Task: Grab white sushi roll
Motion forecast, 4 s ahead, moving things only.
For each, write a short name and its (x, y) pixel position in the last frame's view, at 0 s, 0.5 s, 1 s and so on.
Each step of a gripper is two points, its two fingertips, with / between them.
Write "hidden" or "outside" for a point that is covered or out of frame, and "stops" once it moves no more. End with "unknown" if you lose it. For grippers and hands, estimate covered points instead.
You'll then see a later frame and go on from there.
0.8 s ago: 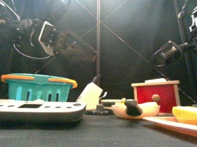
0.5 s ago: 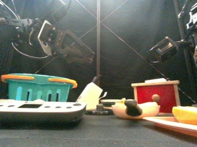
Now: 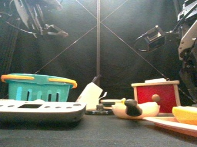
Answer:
left gripper: (67, 35)/(42, 34) (62, 44)/(45, 43) (51, 56)/(42, 61) (42, 65)/(30, 71) (30, 87)/(10, 88) (25, 100)/(2, 99) (22, 102)/(5, 102) (19, 104)/(8, 103) (16, 105)/(12, 105)
right gripper: (195, 101)/(196, 103) (186, 100)/(196, 102) (182, 102)/(192, 104) (176, 102)/(187, 104) (174, 101)/(183, 102) (168, 99)/(175, 100) (167, 100)/(174, 101) (167, 102)/(175, 103) (167, 104)/(175, 105)

